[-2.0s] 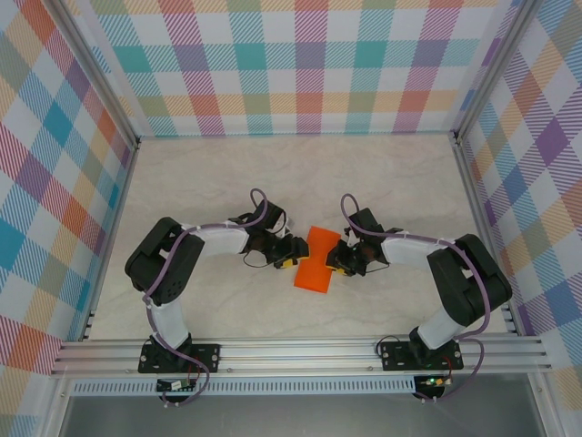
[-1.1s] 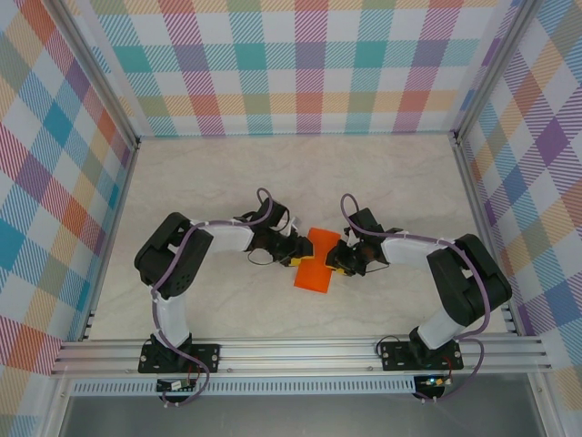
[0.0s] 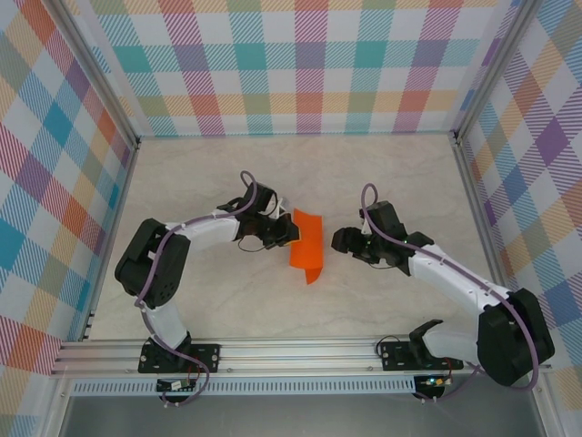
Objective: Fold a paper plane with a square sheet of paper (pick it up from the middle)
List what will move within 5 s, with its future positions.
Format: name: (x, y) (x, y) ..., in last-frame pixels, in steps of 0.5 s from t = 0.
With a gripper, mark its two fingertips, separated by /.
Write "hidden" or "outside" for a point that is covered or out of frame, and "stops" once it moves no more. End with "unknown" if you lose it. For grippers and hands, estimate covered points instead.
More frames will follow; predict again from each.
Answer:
orange folded paper: (307, 243) (294, 236) (296, 250) stops
robot's left gripper: (300, 239)/(300, 239) (293, 228)/(293, 228) (298, 244)/(298, 244) (297, 246)/(297, 246) (298, 247)/(298, 246) (298, 247)/(298, 247) (296, 247)/(299, 246) (273, 248)/(287, 244) (279, 254)/(285, 251) (284, 258)/(289, 256) (285, 261)/(290, 259)
robot's right gripper: (334, 243)/(350, 249) (342, 243)/(364, 251) (330, 252)/(349, 255) (288, 275)/(308, 266) (282, 271)/(299, 263) (291, 269)/(298, 265) (295, 265)/(295, 265) (301, 265)/(301, 265) (306, 260)/(306, 260) stops

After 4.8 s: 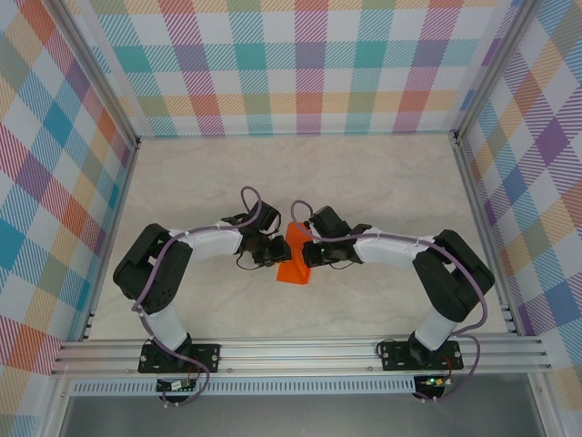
robot's left gripper: (285, 261)/(290, 259) (286, 261)/(290, 260) (286, 260)/(290, 259) (286, 257)/(290, 256) (287, 254)/(291, 253) (292, 254)/(294, 253) (297, 252)/(299, 251) (296, 255)/(298, 254) stops
robot's right gripper: (306, 257)/(307, 257) (307, 258)/(308, 258) (306, 257)/(307, 257) (308, 258)/(309, 258) (308, 260)/(309, 259) (308, 260)/(309, 259) (309, 259)/(310, 259) (309, 259)/(310, 259) (308, 260)/(310, 259) (304, 249)/(311, 249) (298, 265)/(299, 266)

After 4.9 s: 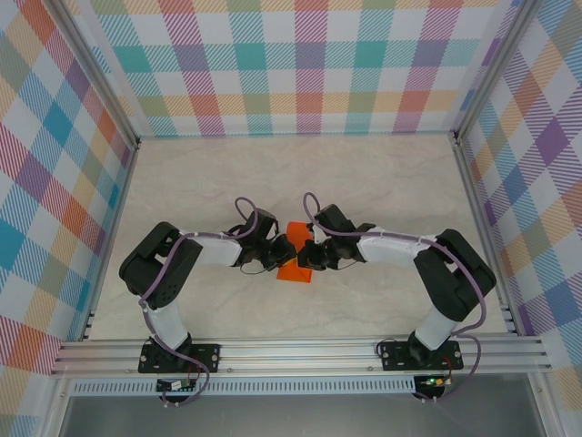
robot's right gripper: (298, 265)/(300, 265) (296, 267)/(298, 267) (298, 270)/(300, 270) (299, 267)/(301, 268) (297, 271)/(299, 272) (301, 276)/(303, 277) (300, 280)/(302, 280) (304, 283)/(306, 284) (299, 277)/(300, 278) (302, 279)/(304, 280) (307, 283)/(308, 284)

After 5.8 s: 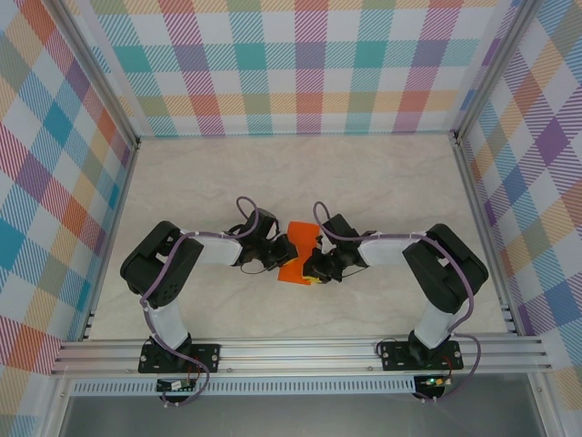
robot's left gripper: (296, 258)/(297, 257) (296, 254)/(300, 251) (298, 256)/(301, 254) (291, 249)/(295, 247) (280, 238)/(284, 236) (292, 236)/(296, 234) (292, 248)/(295, 247) stops
robot's right gripper: (303, 277)/(306, 279) (304, 278)/(306, 279) (305, 278)/(305, 279) (305, 278)/(305, 278) (304, 278)/(305, 278) (304, 278)/(305, 278) (303, 274)/(304, 274) (291, 259)/(293, 260) (294, 266)/(296, 266) (296, 267)/(298, 268) (296, 275)/(298, 276)

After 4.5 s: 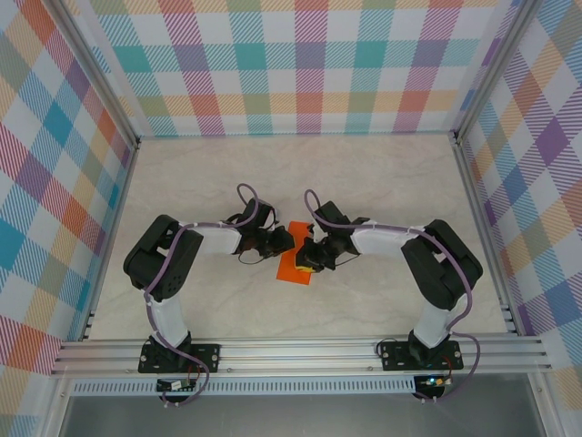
orange folded paper: (298, 253) (298, 253) (298, 253) (299, 253) (299, 252) (299, 252) (299, 252) (299, 252) (299, 252) (300, 250) (308, 245)
robot's left gripper: (292, 248)/(294, 247) (292, 248)/(294, 247) (292, 248)/(294, 247) (292, 248)/(294, 247) (292, 248)/(295, 247) (292, 248)/(295, 247) (293, 248)/(295, 247) (293, 248)/(295, 246) (293, 248)/(295, 246) (291, 247)/(294, 245) (277, 232)/(284, 227)
robot's right gripper: (296, 267)/(299, 268) (296, 275)/(298, 276) (303, 285)/(306, 286) (299, 274)/(302, 275) (290, 266)/(293, 267) (299, 275)/(302, 277) (310, 270)/(318, 274) (307, 259)/(316, 264) (304, 254)/(311, 259) (302, 253)/(308, 257) (305, 255)/(306, 255)

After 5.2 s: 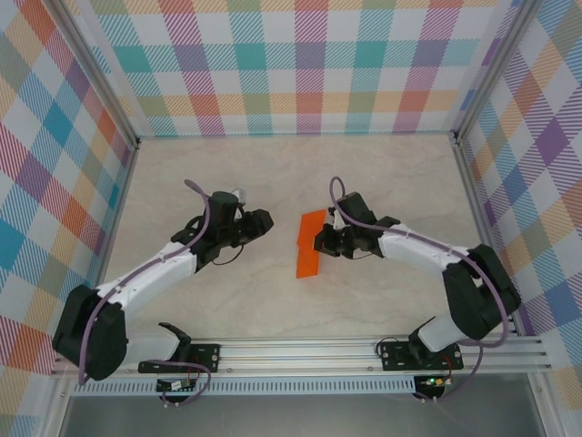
orange folded paper: (311, 243) (365, 249) (339, 253) (314, 256) stops
robot's left gripper: (261, 225)/(271, 220) (233, 241)/(247, 233) (221, 250)/(238, 241) (232, 259)/(248, 251) (294, 243)/(302, 241) (302, 247)/(307, 245) (301, 248)/(307, 246) (301, 249)/(307, 248) (301, 249)/(307, 247) (290, 246)/(303, 244) (297, 277)/(313, 288)
robot's right gripper: (315, 247)/(315, 247) (363, 246)/(365, 246) (312, 256)/(316, 256) (296, 254)/(312, 253) (336, 260)/(348, 267) (330, 263)/(341, 270) (324, 265)/(334, 272) (321, 265)/(330, 272) (319, 264)/(327, 271) (321, 261)/(324, 263) (321, 259)/(323, 260)

